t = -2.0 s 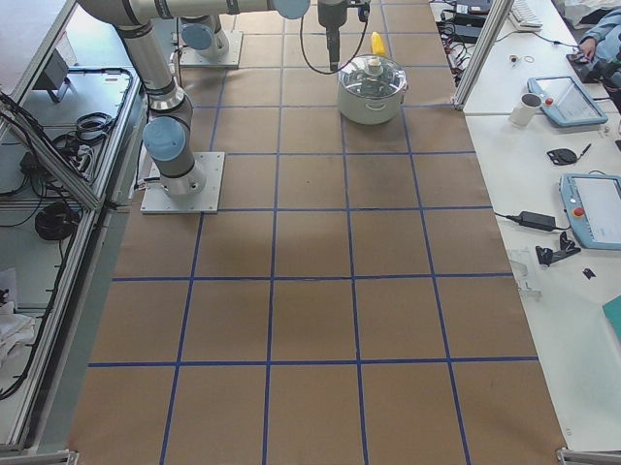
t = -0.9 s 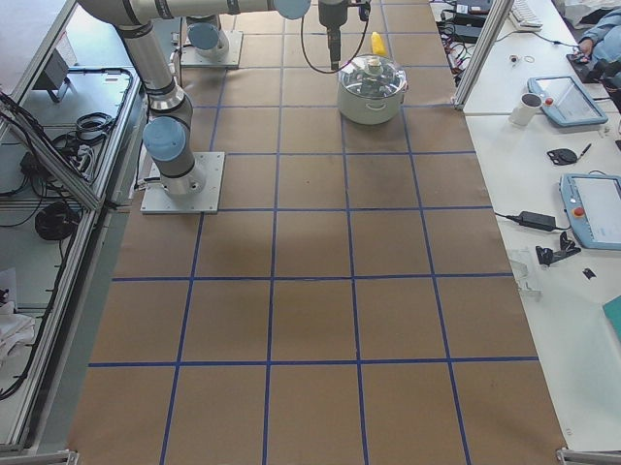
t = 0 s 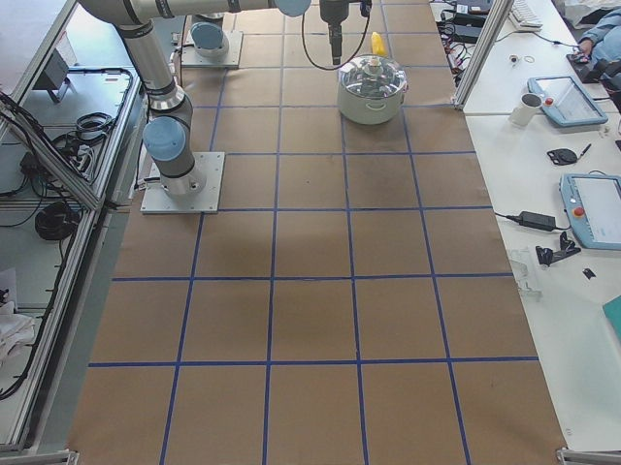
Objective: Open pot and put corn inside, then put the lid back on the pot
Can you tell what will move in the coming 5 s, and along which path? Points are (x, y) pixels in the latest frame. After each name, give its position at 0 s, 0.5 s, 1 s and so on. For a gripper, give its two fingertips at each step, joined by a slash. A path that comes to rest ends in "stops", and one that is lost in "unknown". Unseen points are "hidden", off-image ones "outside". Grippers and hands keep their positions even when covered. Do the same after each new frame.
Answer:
yellow corn cob: (377, 45) (377, 45) (377, 45) (377, 45) (377, 45) (377, 45) (382, 33) hidden hidden hidden hidden
robot's left gripper: (380, 1)/(365, 12) (383, 21)/(365, 29) (388, 30)/(371, 38) (390, 40)/(372, 46) (388, 46)/(371, 51) (385, 49)/(374, 53) (382, 37)/(374, 41) (375, 10)/(368, 13) (371, 6)/(364, 9) (371, 11)/(364, 14) (371, 13)/(364, 15)
robot's right gripper: (336, 47)/(338, 66) (336, 48)/(338, 67) (333, 39)/(336, 58) (341, 29)/(344, 48) (359, 35)/(364, 52) (367, 48)/(371, 65) (403, 48)/(406, 66) (388, 38)/(389, 54) (382, 47)/(386, 61) (377, 61)/(381, 75) (375, 57)/(378, 72)

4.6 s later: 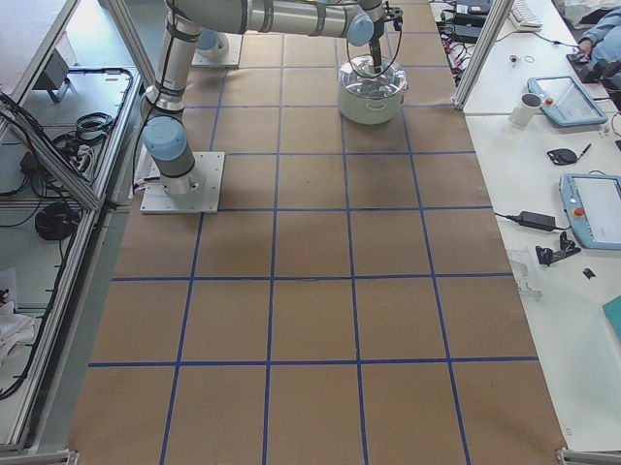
glass pot lid: (373, 76) (373, 76) (373, 76) (373, 76) (373, 76) (371, 74) (367, 68) (363, 62) (359, 68) (355, 74) (352, 78)
yellow corn cob: hidden hidden hidden hidden hidden hidden hidden (382, 23) (380, 41) (377, 60) (374, 77)
robot's left gripper: (371, 12)/(364, 15) (371, 13)/(364, 16) (371, 13)/(364, 16) (371, 13)/(364, 16) (371, 14)/(365, 17) (372, 15)/(365, 18) (372, 16)/(366, 19) (383, 25)/(375, 29) (382, 50)/(374, 53) (380, 70)/(371, 73) (380, 72)/(371, 76)
robot's right gripper: (376, 61)/(379, 75) (376, 59)/(378, 73) (376, 63)/(378, 77) (377, 66)/(378, 77) (378, 66)/(378, 75) (379, 63)/(379, 72) (378, 48)/(379, 57) (370, 49)/(370, 58) (364, 49)/(366, 59) (362, 59)/(363, 70) (359, 63)/(360, 74)

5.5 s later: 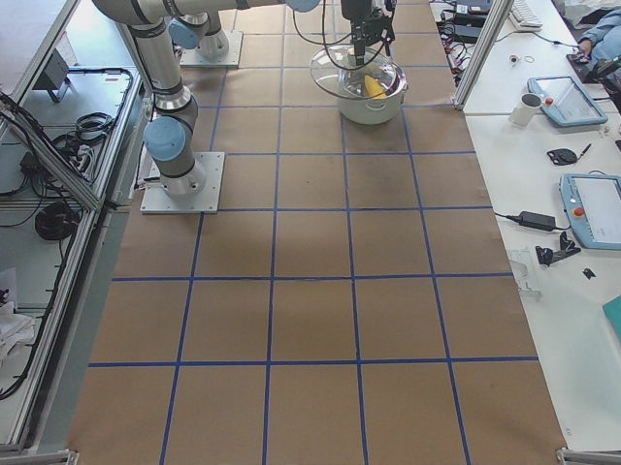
glass pot lid: (353, 72) (370, 71) (374, 67) (375, 63) (374, 66) (374, 68) (374, 71) stops
robot's left gripper: (387, 57)/(365, 67) (373, 36)/(354, 46) (357, 1)/(346, 13) outside outside stops
robot's right gripper: (361, 55)/(362, 65) (373, 54)/(375, 64) (389, 58)/(391, 68) (380, 51)/(381, 60) (378, 54)/(379, 63) (379, 57)/(381, 66) (380, 61)/(381, 69) stops

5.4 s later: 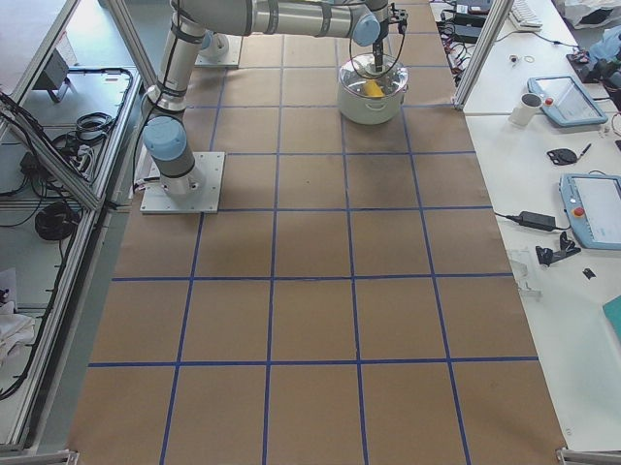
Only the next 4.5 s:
robot's right gripper: (379, 65)/(380, 73) (378, 66)/(379, 75) (376, 67)/(377, 75) (377, 67)/(377, 75) (374, 47)/(376, 64) (351, 48)/(353, 66) (323, 49)/(325, 67) stops

